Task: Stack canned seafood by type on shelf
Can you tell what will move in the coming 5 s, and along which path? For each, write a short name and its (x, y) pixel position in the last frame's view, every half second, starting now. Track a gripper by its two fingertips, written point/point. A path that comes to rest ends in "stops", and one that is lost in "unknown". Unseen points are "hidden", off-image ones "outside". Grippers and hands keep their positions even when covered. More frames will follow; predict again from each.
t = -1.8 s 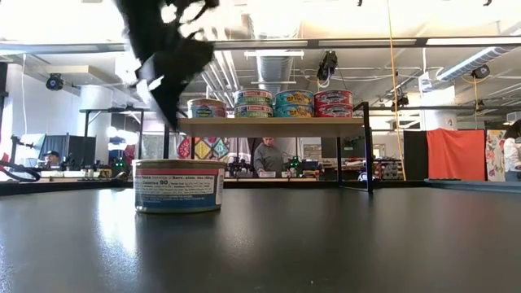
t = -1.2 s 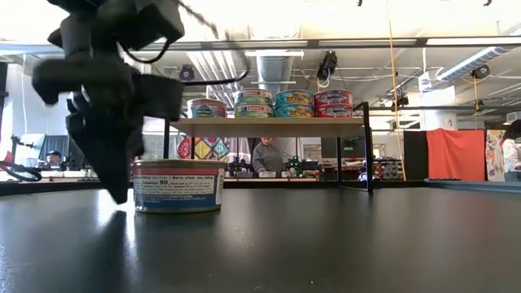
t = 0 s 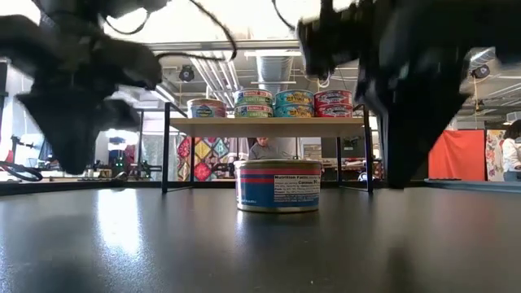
blue and pink salmon can: (278, 186) (249, 186) (207, 186) (161, 186) (161, 186) (207, 186) (253, 187) (262, 187) (263, 187) (263, 187) (256, 188)
left gripper: (73, 174)/(85, 169) (73, 184)/(94, 183) (75, 184)/(115, 186) (74, 185)/(121, 188) (94, 184)/(138, 186) (104, 190)/(153, 196) (113, 197)/(169, 206) (119, 198)/(177, 210) (175, 195)/(217, 199) (252, 189)/(257, 180) (276, 195)/(268, 183)
right gripper: (399, 189)/(389, 186) (299, 188)/(293, 184) (276, 177)/(270, 173) (232, 198)/(226, 194) (238, 186)/(233, 182) (289, 197)/(279, 190) (341, 207)/(325, 198) (336, 219)/(322, 206) (324, 216)/(312, 203) (324, 217)/(312, 204) (315, 219)/(305, 206)

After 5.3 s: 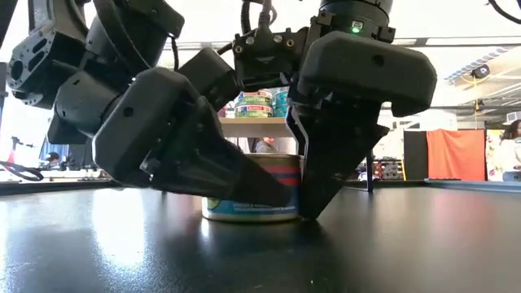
blue and pink salmon can: (252, 188) (218, 146) (196, 71) (199, 60) (206, 71) (210, 85) (211, 90) (211, 93) (211, 92) (209, 76) (205, 66)
left gripper: (290, 199)/(274, 186) (244, 161)/(239, 150) (217, 73)/(207, 83) (218, 59)/(202, 72) (224, 73)/(203, 82) (227, 91)/(204, 94) (228, 96)/(204, 98) (225, 100)/(203, 100) (225, 98)/(203, 100) (225, 73)/(202, 86) (219, 61)/(199, 77)
right gripper: (309, 220)/(301, 207) (309, 165)/(302, 158) (268, 84)/(260, 82) (243, 48)/(231, 44) (227, 35)/(214, 30) (222, 55)/(211, 48) (223, 80)/(216, 73) (221, 87)/(216, 80) (221, 85)/(216, 79) (220, 66)/(215, 61) (229, 35)/(224, 30)

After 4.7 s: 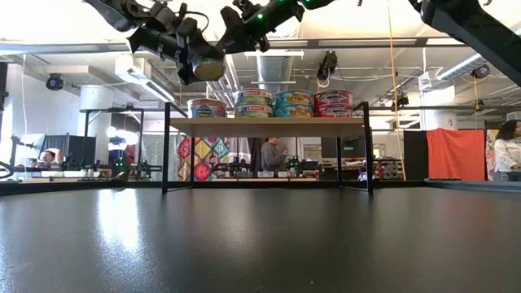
blue and pink salmon can: (208, 66) (203, 67) (201, 81) (204, 85) (208, 86) (212, 87) (210, 89) (212, 98) stops
left gripper: (224, 57)/(202, 77) (217, 64)/(198, 77) (217, 79)/(194, 91) (221, 84)/(194, 94) (226, 86)/(194, 96) (231, 88)/(194, 97) (230, 93)/(193, 98) (232, 104)/(194, 103) stops
right gripper: (220, 54)/(215, 50) (235, 22)/(230, 17) (243, 41)/(238, 35) (242, 41)/(236, 34) (239, 36)/(233, 28) (236, 32)/(229, 22) (232, 42)/(225, 34) (219, 81)/(214, 77) stops

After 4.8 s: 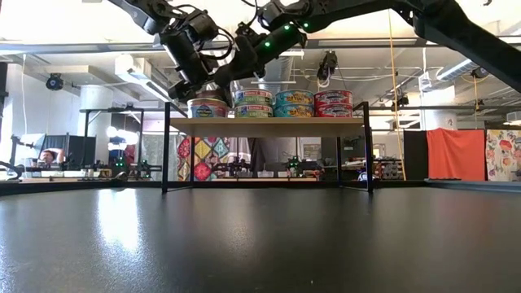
right gripper: (217, 82)/(212, 78) (221, 84)/(217, 80) (225, 87)/(221, 82) (229, 89)/(225, 85) (226, 91)/(223, 86) (223, 92)/(220, 88) (220, 94)/(218, 90) stops

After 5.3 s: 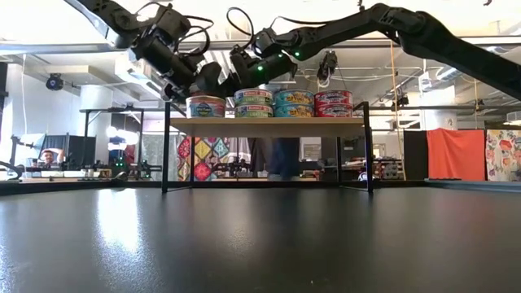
left gripper: (223, 103)/(190, 108) (222, 103)/(190, 108) (222, 103)/(190, 108) (221, 103)/(190, 108) (220, 103)/(189, 108) (219, 103)/(188, 108) (219, 103)/(188, 108) (214, 104)/(187, 110) (210, 99)/(186, 104) (206, 92)/(186, 96) (202, 85)/(186, 87)

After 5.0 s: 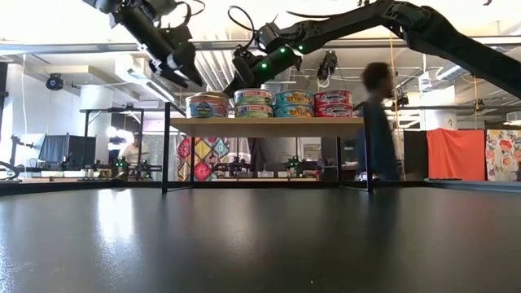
left gripper: (202, 85)/(186, 87) (201, 91)/(185, 95) (200, 97)/(183, 103) (198, 99)/(182, 104) (197, 99)/(180, 104) (194, 93)/(177, 100) (190, 83)/(175, 93) (197, 66)/(188, 83) (209, 66)/(205, 80) (204, 90)/(202, 93) (201, 89)/(199, 91)
right gripper: (225, 95)/(223, 91) (228, 99)/(226, 95) (231, 103)/(229, 99) (232, 102)/(230, 99) (233, 101)/(231, 98) (234, 96)/(232, 93) (236, 89)/(233, 85) (229, 68)/(226, 64) (223, 54)/(219, 50) (220, 50)/(216, 46) (220, 49)/(216, 45)

